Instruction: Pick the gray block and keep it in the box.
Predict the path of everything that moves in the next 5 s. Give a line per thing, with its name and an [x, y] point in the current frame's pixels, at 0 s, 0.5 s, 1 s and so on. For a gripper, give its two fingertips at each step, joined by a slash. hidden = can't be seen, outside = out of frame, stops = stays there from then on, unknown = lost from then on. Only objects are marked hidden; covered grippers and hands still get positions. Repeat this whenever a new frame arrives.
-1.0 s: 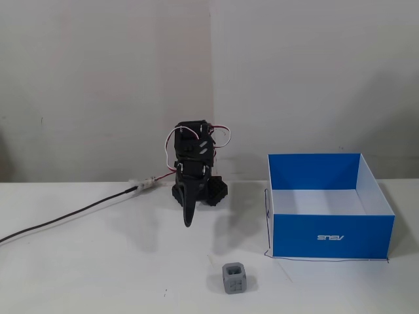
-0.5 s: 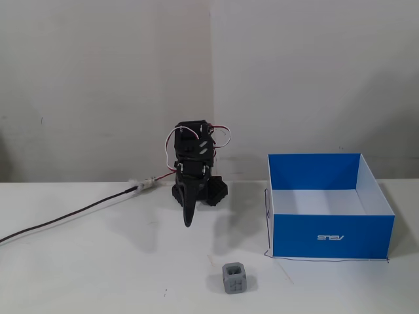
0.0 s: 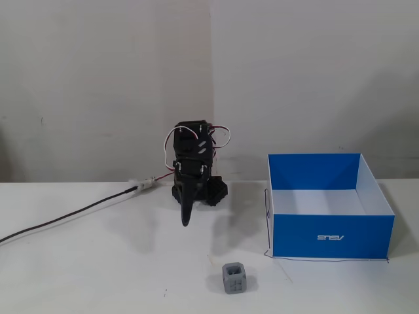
gray block: [234, 278] [234, 278] [234, 278] [234, 278] [231, 261] [260, 204] [297, 138] [320, 176] [344, 215] stops
gripper: [187, 224]/[187, 223] [205, 201]/[205, 201] [227, 236]/[230, 237] [233, 272]/[238, 284] [230, 266]/[233, 272] [262, 160]/[267, 155] [293, 142]/[302, 132] [269, 143]/[269, 142] [200, 190]/[200, 190] [200, 217]/[200, 217] [198, 220]/[198, 219]

